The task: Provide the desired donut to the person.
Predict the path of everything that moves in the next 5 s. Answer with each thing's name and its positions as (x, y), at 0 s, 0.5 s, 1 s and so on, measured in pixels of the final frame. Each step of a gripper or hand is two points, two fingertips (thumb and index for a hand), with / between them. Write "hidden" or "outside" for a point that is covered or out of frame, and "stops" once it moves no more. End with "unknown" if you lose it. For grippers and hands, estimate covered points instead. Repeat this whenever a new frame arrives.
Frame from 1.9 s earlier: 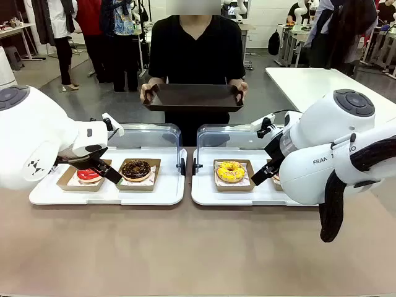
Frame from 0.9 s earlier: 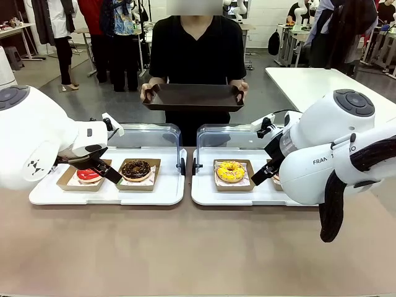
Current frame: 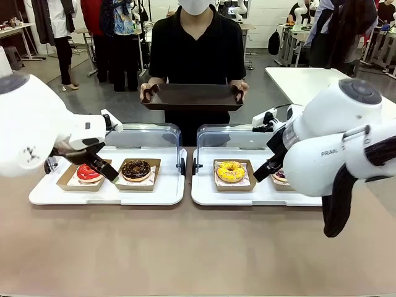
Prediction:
hand on the right: (239, 87)/(239, 100) (239, 87)/(239, 100) (239, 87)/(239, 100) (239, 87)/(239, 100) (239, 87)/(239, 100) (239, 87)/(238, 100) (239, 87)/(239, 100) (238, 88)/(238, 101) (238, 88)/(238, 102) (241, 85)/(240, 102) (263, 93)/(267, 111)
robot's left gripper: (115, 180)/(96, 166) (92, 139)/(73, 126) (85, 122)/(65, 108) (86, 124)/(68, 112) (63, 105)/(64, 105) (10, 97)/(29, 101) outside/(8, 94) outside outside stops
robot's right gripper: (279, 165)/(257, 179) (306, 138)/(283, 153) (313, 123)/(289, 138) (312, 125)/(288, 140) (313, 113)/(308, 123) (344, 120)/(370, 127) (379, 118)/outside outside outside stops

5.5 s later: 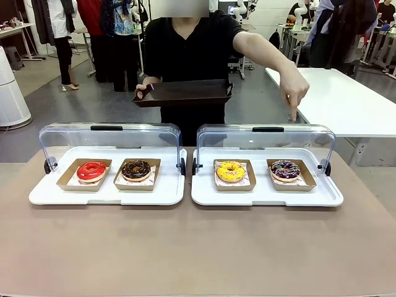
dark brown serving tray: (183, 93) (180, 94) (178, 95) (180, 96) (184, 97) (188, 98) stops
robot's right gripper: outside outside outside outside outside (351, 133)/(365, 150) (327, 158)/(335, 184) (321, 180)/(328, 204) (319, 176)/(326, 200) (316, 176)/(324, 200) (297, 172)/(302, 193)

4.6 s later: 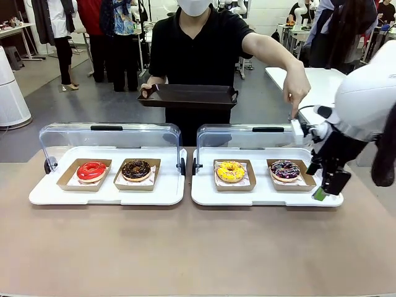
dark drizzled donut in cardboard box: (291, 174) (291, 174) (291, 174) (291, 174) (291, 174) (291, 174) (291, 174) (291, 175) (290, 176) (290, 176) (301, 171)
hand on the right: (286, 101)/(293, 122) (285, 101)/(293, 122) (285, 101)/(293, 122) (285, 102)/(293, 122) (286, 102)/(293, 123) (286, 102)/(293, 123) (287, 102)/(294, 123) (287, 102)/(294, 123) (283, 100)/(290, 118) (264, 92)/(269, 95) (239, 92)/(241, 105)
robot's right gripper: (311, 176)/(318, 199) (295, 172)/(299, 193) (293, 172)/(297, 192) (291, 172)/(295, 193) (284, 175)/(287, 194) (281, 178)/(286, 197) (279, 180)/(285, 196) (279, 185)/(283, 196) (280, 190)/(280, 191) (280, 190)/(280, 190) (291, 180)/(291, 180)

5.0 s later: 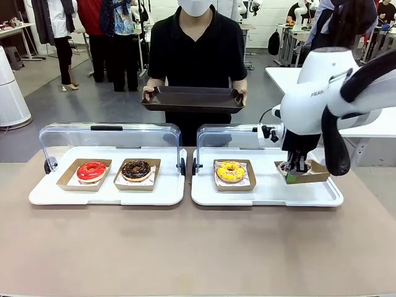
dark drizzled donut in cardboard box: (301, 171) (319, 145) (312, 115) (295, 104) (290, 103) (291, 103) (285, 98) (279, 93) (261, 91) (235, 95) (227, 99)
dark brown serving tray: (192, 100) (191, 97) (192, 96) (192, 97) (191, 106) (192, 111) stops
hand on the left: (153, 90)/(147, 101) (151, 87)/(146, 98) (150, 86)/(144, 97) (145, 87)/(140, 100) (142, 95)/(135, 109) (139, 100)/(134, 113) stops
hand on the right: (239, 92)/(241, 105) (238, 89)/(239, 102) (240, 87)/(243, 100) (243, 87)/(246, 100) (244, 95)/(249, 110) (246, 99)/(251, 114) (247, 99)/(252, 115) (248, 100)/(254, 116) (249, 99)/(255, 116) stops
robot's right gripper: (291, 180)/(291, 180) (303, 155)/(303, 155) (298, 111)/(298, 111) (277, 108)/(277, 108) (273, 107)/(273, 107) (274, 106)/(274, 106) (274, 106)/(274, 106) (273, 105)/(273, 106) (243, 90)/(243, 91) (215, 97)/(215, 97) (210, 100)/(210, 100)

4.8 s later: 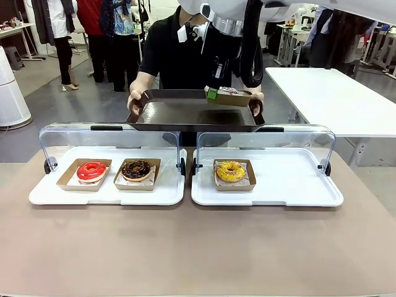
dark drizzled donut in cardboard box: (228, 97) (226, 104) (224, 107) (221, 109) (219, 109) (218, 106) (218, 94) (219, 96) stops
dark brown serving tray: (196, 110) (194, 110) (194, 110) (191, 110) (189, 111) (188, 109) (191, 97) (194, 98) stops
hand on the left: (140, 98)/(136, 113) (140, 97)/(136, 112) (139, 97)/(135, 112) (136, 97)/(132, 111) (133, 98)/(129, 113) (132, 97)/(128, 111) (139, 85)/(134, 99) (146, 87)/(141, 100) (151, 91)/(147, 104) stops
hand on the right: (251, 97)/(256, 113) (249, 97)/(255, 113) (248, 97)/(254, 113) (247, 98)/(252, 114) (245, 98)/(250, 114) (245, 95)/(248, 112) (241, 86)/(246, 100) (241, 87)/(245, 101) (241, 91)/(244, 104) stops
robot's right gripper: (212, 97)/(212, 97) (210, 105)/(209, 106) (212, 104)/(210, 110) (213, 98)/(209, 111) (214, 96)/(210, 111) (263, 88)/(266, 104) (325, 114)/(332, 135) (327, 118)/(334, 139) (322, 120)/(333, 139) (339, 94)/(364, 112) (387, 101)/outside

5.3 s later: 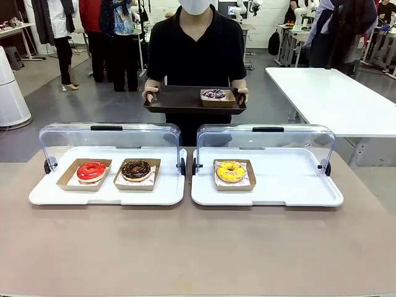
dark drizzled donut in cardboard box: (218, 98) (217, 97) (216, 97) (215, 97) (213, 97) (212, 97) (209, 97) (203, 97) (201, 97) (203, 98) (210, 99)
dark brown serving tray: (195, 100) (195, 99) (194, 98) (193, 98) (191, 98) (189, 98) (186, 98) (179, 98) (177, 99) (180, 100) (187, 100)
hand on the left: (157, 90)/(150, 101) (157, 89)/(150, 100) (157, 89)/(150, 100) (156, 88)/(149, 99) (155, 88)/(148, 99) (154, 88)/(147, 99) (151, 89)/(144, 99) (145, 89)/(138, 100) (142, 90)/(135, 100) (145, 89)/(137, 100) (152, 88)/(144, 99)
hand on the right: (238, 90)/(242, 102) (238, 90)/(242, 102) (238, 89)/(243, 102) (246, 88)/(247, 104) (241, 76)/(239, 85) (233, 91)/(234, 109) (226, 103)/(229, 127) (224, 102)/(227, 125) (224, 101)/(227, 124) (226, 100)/(229, 123) (230, 100)/(230, 124)

